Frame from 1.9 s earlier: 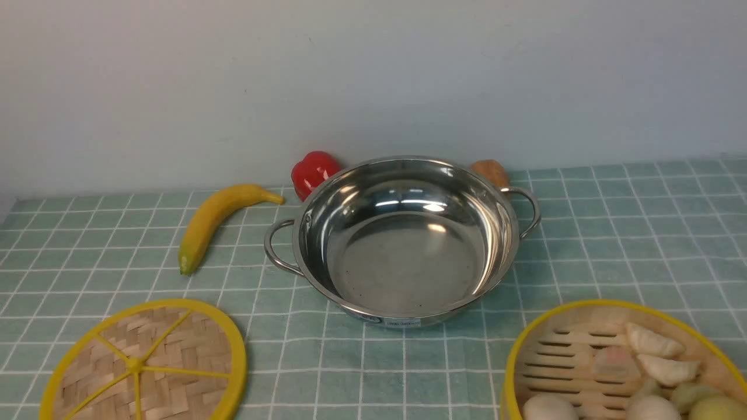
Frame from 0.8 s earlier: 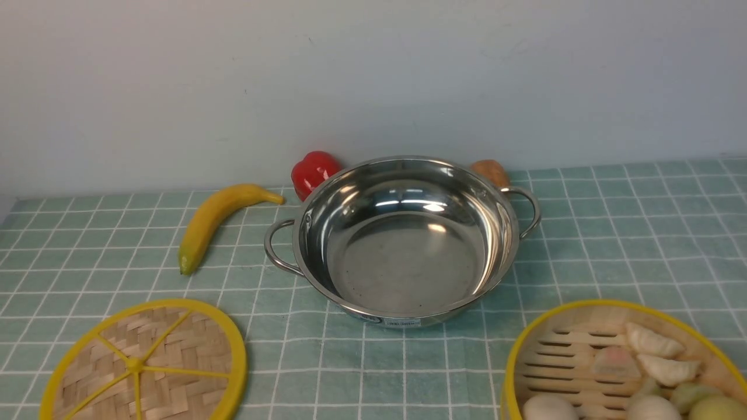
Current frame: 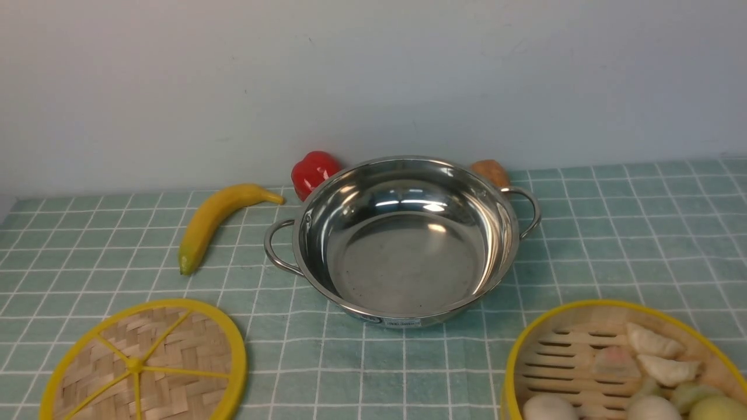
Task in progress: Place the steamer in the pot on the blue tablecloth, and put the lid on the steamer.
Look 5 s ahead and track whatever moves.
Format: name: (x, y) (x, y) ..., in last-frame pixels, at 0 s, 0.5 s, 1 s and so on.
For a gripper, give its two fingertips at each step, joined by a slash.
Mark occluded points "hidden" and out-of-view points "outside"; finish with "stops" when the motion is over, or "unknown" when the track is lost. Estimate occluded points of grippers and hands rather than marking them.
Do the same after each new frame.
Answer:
bamboo steamer basket with food: (634, 397) (634, 397) (634, 397) (634, 397) (634, 397) (634, 397) (636, 395) (646, 385) (623, 291) (607, 237) (536, 196)
robot's right gripper: outside (714, 340)/(735, 326) (617, 410)/(628, 387) outside outside outside outside outside (581, 336)/(586, 327) (586, 309)/(591, 299) (509, 254)/(513, 244)

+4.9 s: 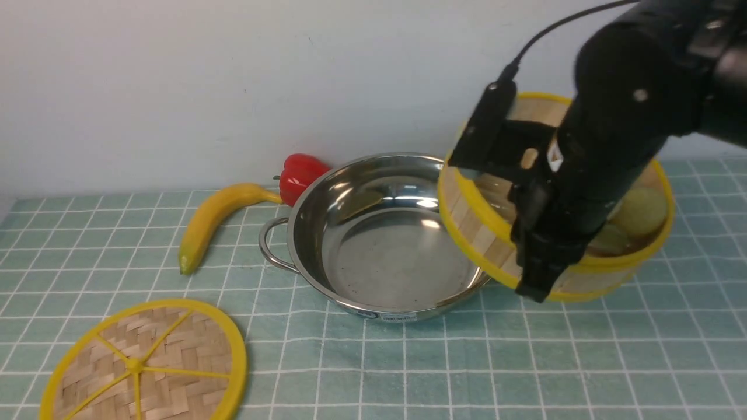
bamboo steamer basket with food: (556, 197) (458, 193) (411, 207) (406, 227) (403, 234) (402, 236) stops
robot's right gripper: (534, 259)/(538, 250) (431, 234)/(434, 225) (412, 264)/(413, 255) (414, 287)/(415, 278) (413, 291)/(413, 282) (411, 297)/(411, 265) (406, 284)/(410, 246) (372, 249)/(390, 212) (444, 58)/(444, 58) (499, 33)/(502, 31) outside

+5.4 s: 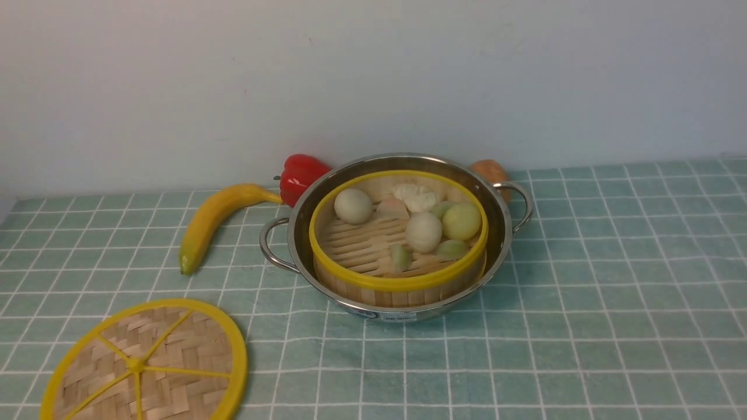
robot's left gripper: outside outside outside outside outside outside/(39, 418) outside outside (90, 353)/(117, 353) (123, 359)/(147, 358) (132, 374)/(144, 374)

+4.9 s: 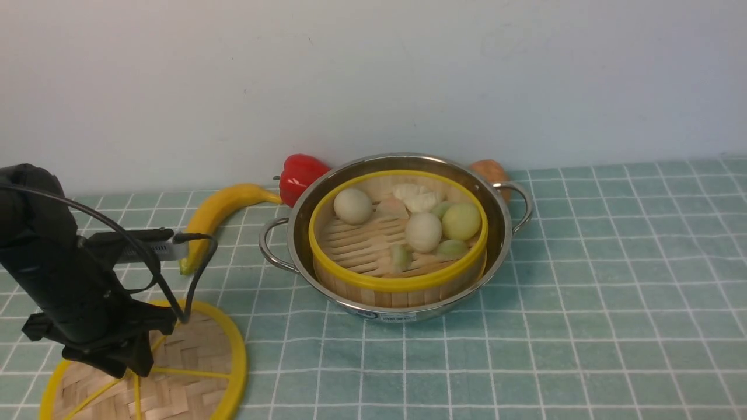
woven lid with yellow rim: (142, 378) (188, 333) (272, 247) (349, 173) (384, 178) (368, 189) (384, 190) (386, 200) (393, 204) (396, 210) (399, 218)
robot's left gripper: (127, 370)/(147, 369) (128, 361)/(138, 361) (142, 160)/(151, 165) (322, 161)/(327, 169) (361, 163)/(365, 170) (339, 174)/(344, 182) (362, 173)/(366, 181) (367, 180)/(371, 188) (381, 180)/(385, 188) (386, 180)/(389, 188) (396, 187)/(399, 195)

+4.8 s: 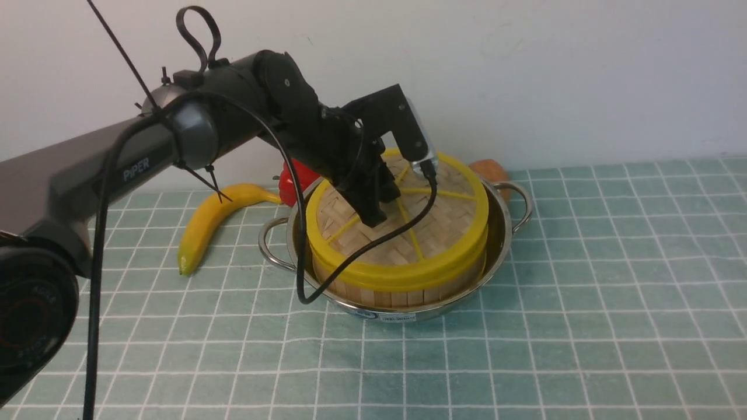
robot's left gripper: (393, 187)/(396, 195) (400, 185)/(403, 193) (401, 184)/(407, 199) (393, 125)/(412, 161) (399, 167)/(413, 191) (398, 156)/(412, 180) (363, 17)/(386, 45) outside (128, 83)/(172, 103) (33, 362)/(84, 370) (18, 400)/(70, 406)

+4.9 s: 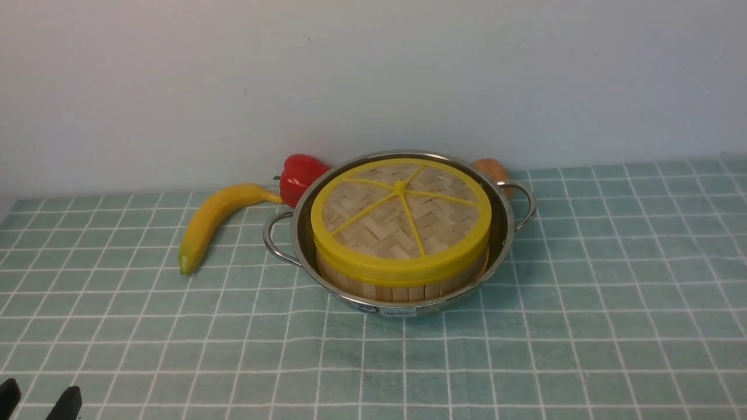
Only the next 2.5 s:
robot's left gripper: (26, 392)/(78, 400) outside outside stops

